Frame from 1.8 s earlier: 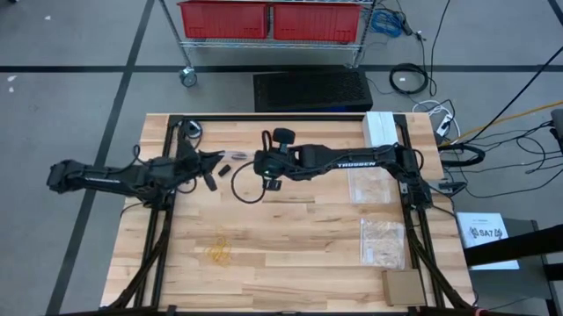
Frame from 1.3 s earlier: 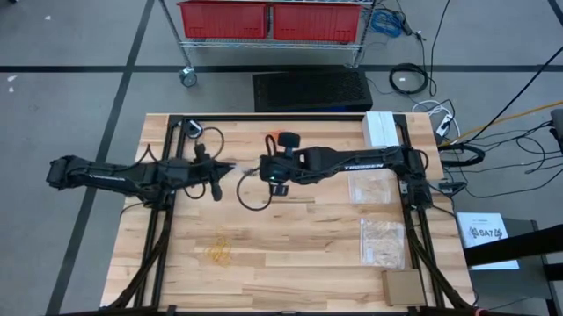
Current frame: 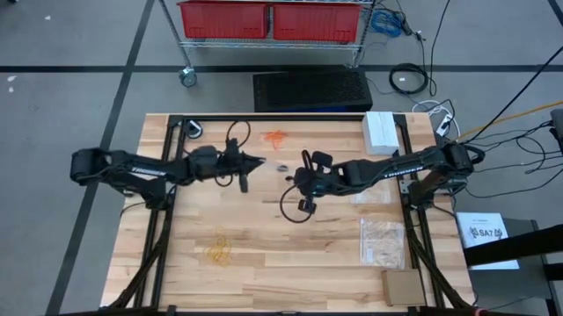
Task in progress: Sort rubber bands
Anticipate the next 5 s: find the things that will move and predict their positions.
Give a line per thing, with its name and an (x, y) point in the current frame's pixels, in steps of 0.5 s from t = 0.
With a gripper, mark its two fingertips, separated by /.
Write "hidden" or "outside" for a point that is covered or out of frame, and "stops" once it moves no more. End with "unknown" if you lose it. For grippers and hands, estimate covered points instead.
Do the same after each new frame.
clear zip bag with small dark parts: (278, 167) (282, 166) (283, 164) (281, 163) (281, 163) (281, 162) (281, 163) (281, 166) (283, 172) (280, 184) (275, 189)
robot's left gripper: (265, 160)/(265, 160) (271, 158)/(271, 158) (272, 157)/(272, 157) (271, 156)/(271, 156) (271, 155)/(271, 155) (271, 154)/(271, 154) (272, 160)/(272, 160) (272, 161)/(272, 161) (274, 169)/(274, 169) (274, 173)/(274, 173) (274, 175)/(274, 175)
robot's right gripper: (298, 181)/(298, 181) (298, 166)/(298, 166) (297, 167)/(297, 167) (295, 164)/(295, 164) (296, 165)/(296, 165) (297, 166)/(297, 166) (292, 168)/(292, 168) (290, 173)/(290, 173) (289, 168)/(289, 168) (284, 165)/(284, 165) (278, 180)/(278, 180)

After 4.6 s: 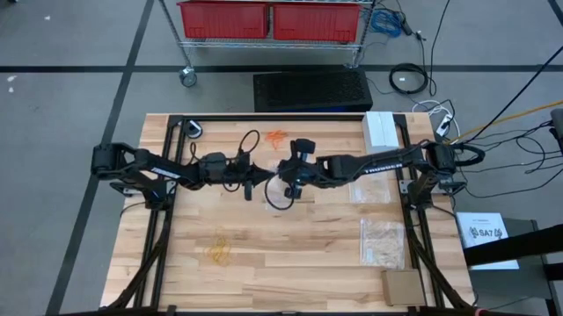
clear zip bag with small dark parts: (280, 186) (274, 189) (269, 192) (271, 192) (271, 193) (269, 194) (270, 192) stops
robot's left gripper: (274, 174)/(274, 174) (274, 177)/(274, 177) (274, 179)/(274, 179) (272, 179)/(272, 179) (272, 182)/(272, 182) (262, 181)/(262, 181) (258, 186)/(258, 186) (258, 185)/(258, 185) (261, 181)/(260, 187) (257, 184)/(256, 192) (257, 188)/(257, 189)
robot's right gripper: (284, 165)/(284, 165) (278, 182)/(278, 182) (275, 188)/(276, 181) (281, 189)/(282, 177) (301, 181)/(303, 173) (307, 188)/(310, 181) (296, 194)/(297, 185) (290, 184)/(290, 183) stops

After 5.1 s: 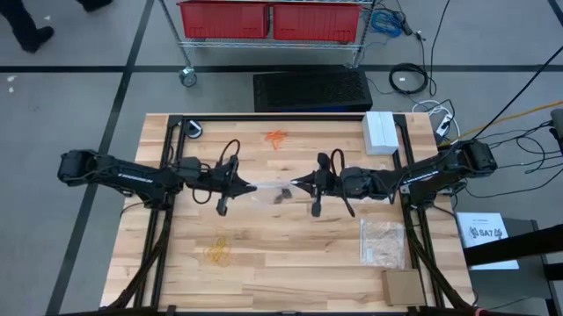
clear zip bag with small dark parts: (274, 191) (274, 187) (272, 186) (269, 176) (260, 163) (238, 147) (225, 142) (225, 144) (226, 144) (228, 149) (232, 158)
small black rectangular piece: hidden hidden hidden hidden hidden (224, 170) (224, 170) (224, 170) (224, 171) hidden (232, 186)
robot's left gripper: (257, 187)/(257, 188) (260, 184)/(260, 184) (260, 183)/(260, 183) (257, 170)/(257, 170) (243, 152)/(243, 152) (221, 139)/(221, 139) (209, 138)/(209, 138) (209, 139)/(209, 139) (210, 140)/(210, 140) (211, 142)/(211, 142) (219, 154)/(219, 154)
robot's right gripper: (291, 181)/(291, 181) (290, 180)/(290, 180) (279, 182)/(279, 182) (290, 177)/(292, 169) (295, 185)/(298, 175) (258, 181)/(262, 174) (229, 171)/(235, 165) (224, 167)/(230, 162) (225, 172)/(225, 171) (222, 198)/(222, 198) (234, 175)/(234, 175)

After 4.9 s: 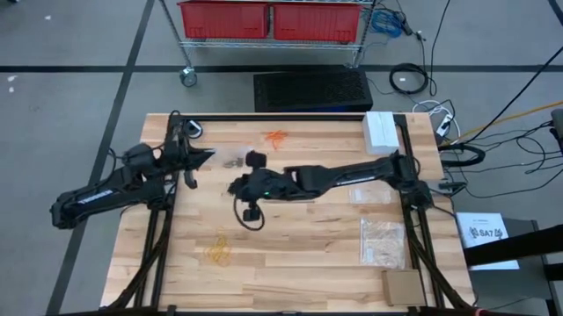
small black rectangular piece: (231, 189) (233, 175) (235, 161) (236, 157) (237, 156) (238, 154) (239, 149) (238, 153) (238, 158) (240, 154) (241, 150)
robot's left gripper: (217, 152)/(217, 152) (225, 157)/(225, 157) (225, 158)/(225, 158) (225, 156)/(225, 156) (227, 156)/(227, 156) (227, 154)/(227, 154) (226, 153)/(226, 153) stops
robot's right gripper: (232, 183)/(232, 183) (236, 158)/(236, 158) (237, 153)/(237, 153) (241, 151)/(241, 151) (238, 156)/(238, 156) (238, 151)/(238, 151) (240, 144)/(240, 144) (238, 151)/(238, 151) (239, 159)/(239, 159) (240, 150)/(240, 150) (242, 144)/(242, 144)

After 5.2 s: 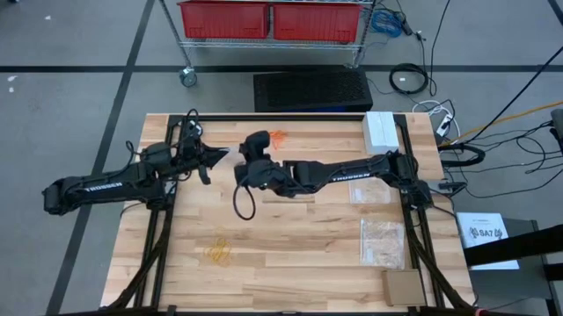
small black rectangular piece: (242, 148) hidden hidden hidden hidden hidden hidden hidden (253, 177) (247, 158) (251, 157)
robot's right gripper: (242, 144)/(242, 144) (246, 153)/(246, 153) (273, 184)/(273, 184) (285, 184)/(285, 183) (283, 192)/(287, 179) (283, 204)/(286, 191) (283, 199)/(286, 190) (282, 193)/(282, 193) (252, 175)/(252, 175) (249, 160)/(249, 160) (255, 152)/(255, 152)

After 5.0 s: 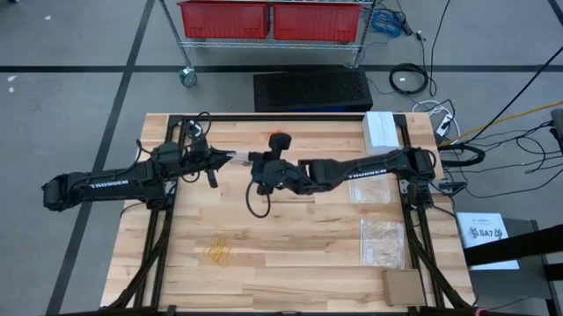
small black rectangular piece: (251, 157) hidden hidden hidden hidden hidden (260, 185) (249, 164) (248, 162) (250, 157) (251, 155)
robot's right gripper: (255, 153)/(255, 153) (264, 176)/(264, 176) (282, 197)/(282, 197) (288, 194)/(289, 190) (285, 206)/(288, 196) (287, 197)/(287, 195) (262, 184)/(262, 184) (254, 165)/(254, 165) (254, 163)/(254, 163) (258, 152)/(258, 152) (255, 155)/(255, 155)

